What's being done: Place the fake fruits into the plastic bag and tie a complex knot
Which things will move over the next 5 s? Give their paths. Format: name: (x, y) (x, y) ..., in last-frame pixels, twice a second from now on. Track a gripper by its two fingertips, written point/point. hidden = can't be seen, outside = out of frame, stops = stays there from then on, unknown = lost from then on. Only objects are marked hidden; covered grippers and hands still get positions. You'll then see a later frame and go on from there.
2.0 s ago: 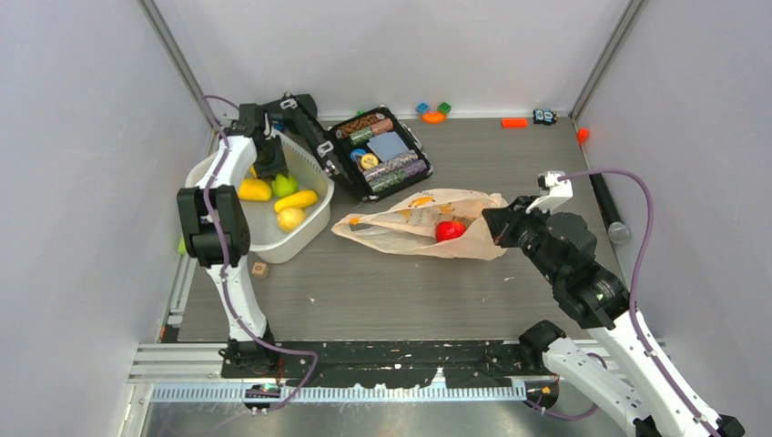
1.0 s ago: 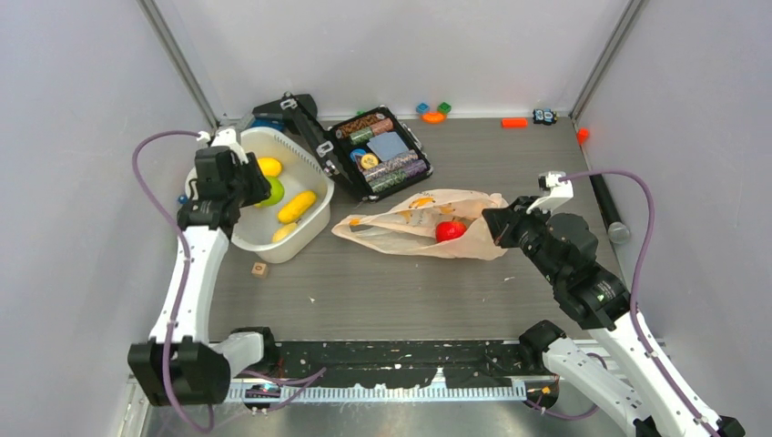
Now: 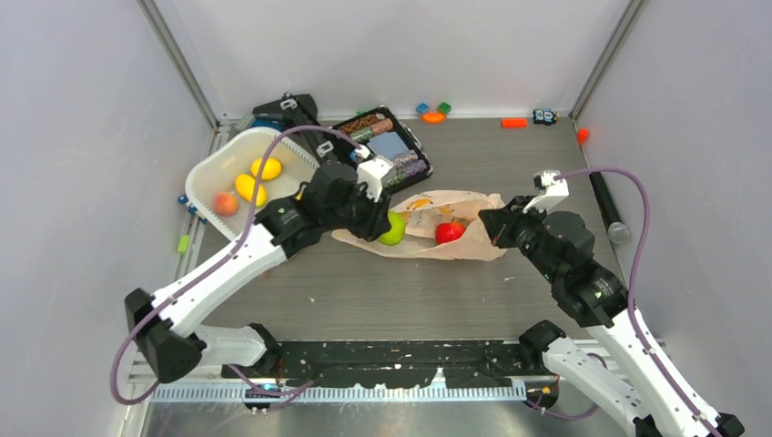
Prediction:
green fruit: (391, 228) (428, 217) (453, 218) (456, 232) (453, 240) stops
robot's left gripper: (379, 218)/(389, 225) (416, 205)/(425, 211) (456, 208)/(465, 214) (457, 216)/(474, 226) (444, 205)/(469, 221) (389, 186)/(418, 203) (314, 181)/(349, 193) (255, 188)/(289, 179) (232, 185)/(259, 168) (238, 191)/(259, 176) (239, 194)/(258, 178)

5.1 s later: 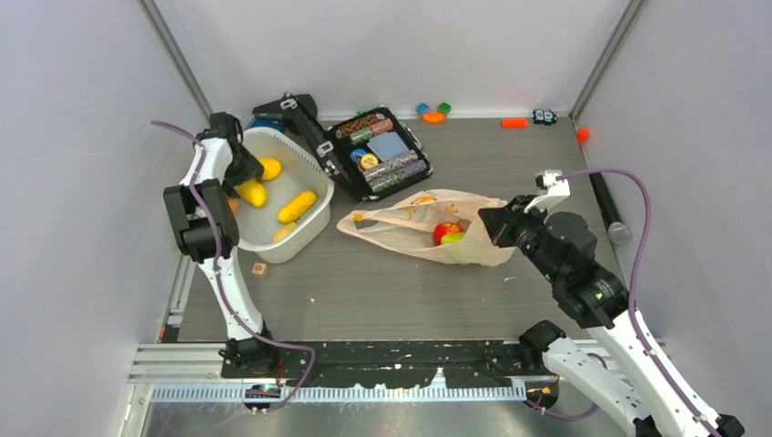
yellow mango: (251, 191) (251, 191) (252, 187) (260, 180) (326, 198) (392, 215) (424, 225) (438, 218) (434, 220) (426, 228) (425, 228)
robot's left gripper: (239, 196)/(257, 180) (243, 194)/(256, 182) (239, 197)/(252, 184) (245, 180)/(262, 169) (303, 193)/(323, 196) (385, 213)/(401, 225) (421, 216)/(432, 230) (432, 211)/(443, 226) (437, 195)/(449, 210) (432, 194)/(451, 216) (420, 193)/(441, 216)

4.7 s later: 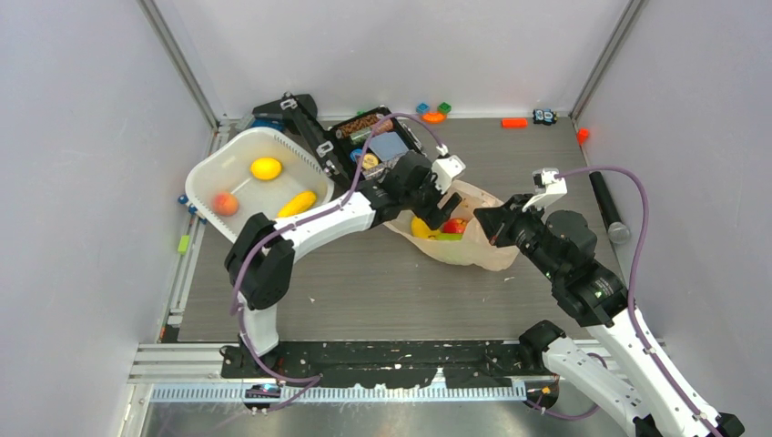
pale yellow pear: hidden hidden hidden (285, 233) (285, 233) (283, 233) (273, 229) (263, 214) (292, 207) (344, 207) (415, 220)
robot's left gripper: (430, 194)/(449, 217) (398, 189)/(423, 213) (298, 185)/(334, 192) (253, 200)/(286, 189) (266, 217)/(297, 212) (277, 228)/(295, 226) (272, 214)/(278, 213) (262, 194)/(269, 193) (261, 179)/(268, 178) (357, 179)/(363, 180) (431, 194)/(436, 196)

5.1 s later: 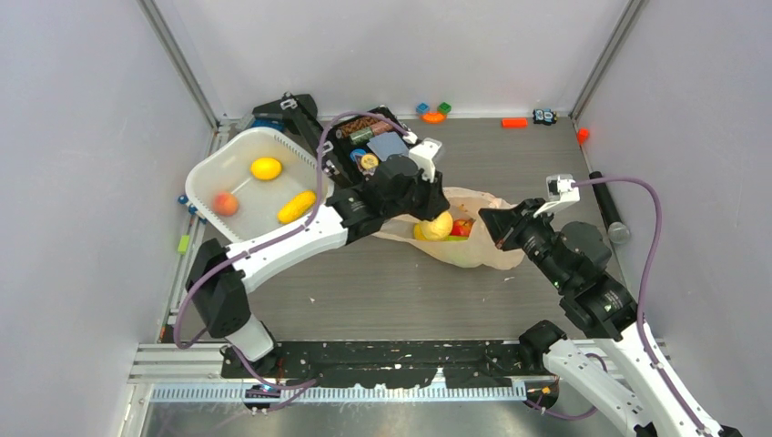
translucent plastic bag: (445, 227) (446, 228) (447, 229) (448, 229) (448, 229) (448, 229) (448, 229) (441, 222) (423, 234) (425, 238) (431, 240)
green fruit: (454, 243) hidden hidden hidden (455, 246) (455, 246) (455, 246) (436, 242) hidden hidden hidden
pale yellow pear: (437, 225) hidden hidden (416, 245) (405, 243) (405, 241) (406, 241) (399, 223) hidden hidden hidden
red apple: (461, 229) hidden hidden hidden (462, 232) (462, 232) (462, 232) (428, 226) (399, 243) hidden hidden
robot's left gripper: (442, 201)/(448, 203) (465, 193)/(471, 195) (464, 217)/(480, 221) (434, 216)/(467, 226) (375, 216)/(411, 223) (345, 245)/(371, 245) (352, 246)/(366, 245) (373, 204)/(373, 204) (371, 175)/(371, 176) (346, 186)/(347, 186) (299, 186)/(339, 196)
robot's right gripper: (481, 210)/(482, 210) (481, 210)/(481, 210) (480, 210)/(481, 210) (481, 209)/(482, 209) (481, 209)/(482, 209) (480, 209)/(481, 209) (480, 210)/(481, 210) (484, 203)/(485, 203) (492, 195)/(493, 195) (501, 194)/(502, 194) (498, 206)/(499, 206)

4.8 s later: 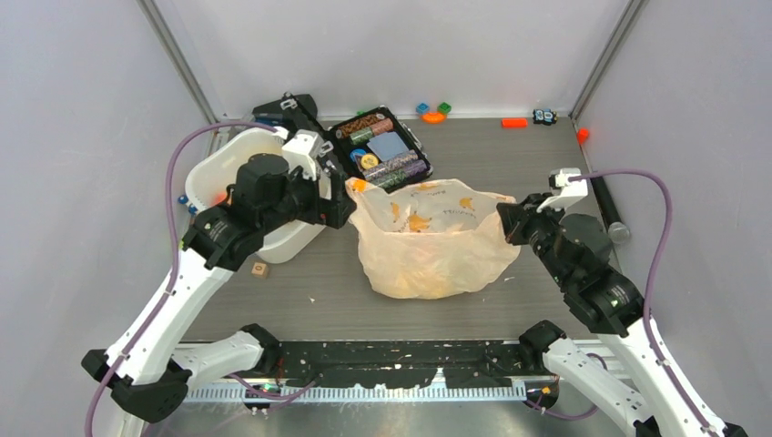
translucent plastic bag: (432, 238) (429, 245) (429, 242) (430, 231) (448, 211) (452, 210) (455, 211) (455, 211) (458, 212) (456, 215) (454, 218)
yellow lemon: hidden (267, 169) (267, 169) (267, 169) (267, 169) (267, 169) (265, 172) (264, 173) (268, 164) (346, 168) (424, 173)
red apple: hidden (420, 250) (416, 248) (418, 235) (441, 217) (446, 219) stops
robot's left gripper: (318, 193)/(355, 203) (250, 180)/(290, 171) (243, 170)/(270, 147) (248, 165)/(262, 138) (254, 181)/(264, 153) (259, 183)/(265, 156) (261, 178)/(264, 162) (258, 185)/(263, 167) (246, 168)/(257, 149) (287, 153)/(311, 148) (418, 152)/(438, 167)
robot's right gripper: (500, 204)/(501, 204) (495, 204)/(496, 204) (488, 191)/(489, 191) (509, 166)/(510, 166) (512, 143)/(514, 144) (510, 148)/(511, 148) (512, 151)/(513, 151) (513, 151)/(514, 151) (515, 153)/(516, 153) (503, 161)/(504, 161) (506, 163)/(507, 163)

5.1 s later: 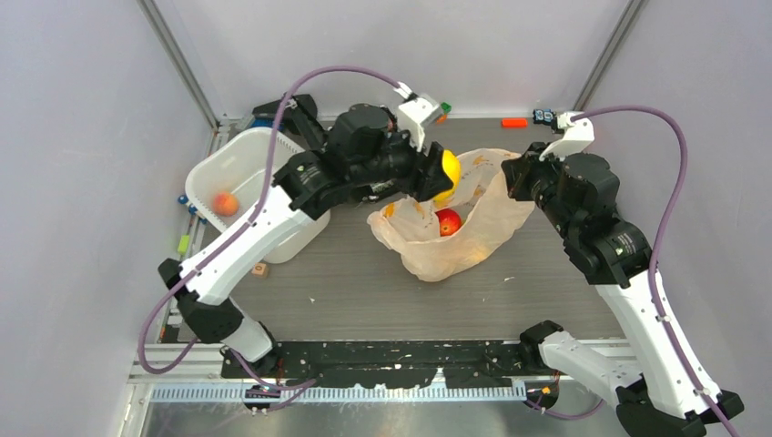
yellow lemon: (443, 174) (441, 204) (444, 227) stops
robot's left gripper: (432, 164)/(450, 180) (431, 192)/(447, 208) (426, 192)/(449, 216) (423, 178)/(447, 202) (312, 160)/(346, 179) (249, 193)/(282, 203) (267, 190)/(294, 201) (282, 202)/(305, 211) (286, 204)/(305, 210) (285, 208)/(304, 211) (275, 227)/(297, 229)
robot's right gripper: (507, 163)/(508, 163) (507, 163)/(508, 163) (505, 163)/(506, 163) (505, 163)/(506, 163) (506, 163)/(507, 163) (512, 161)/(513, 161) (518, 160)/(519, 160) (524, 157)/(525, 157) stops

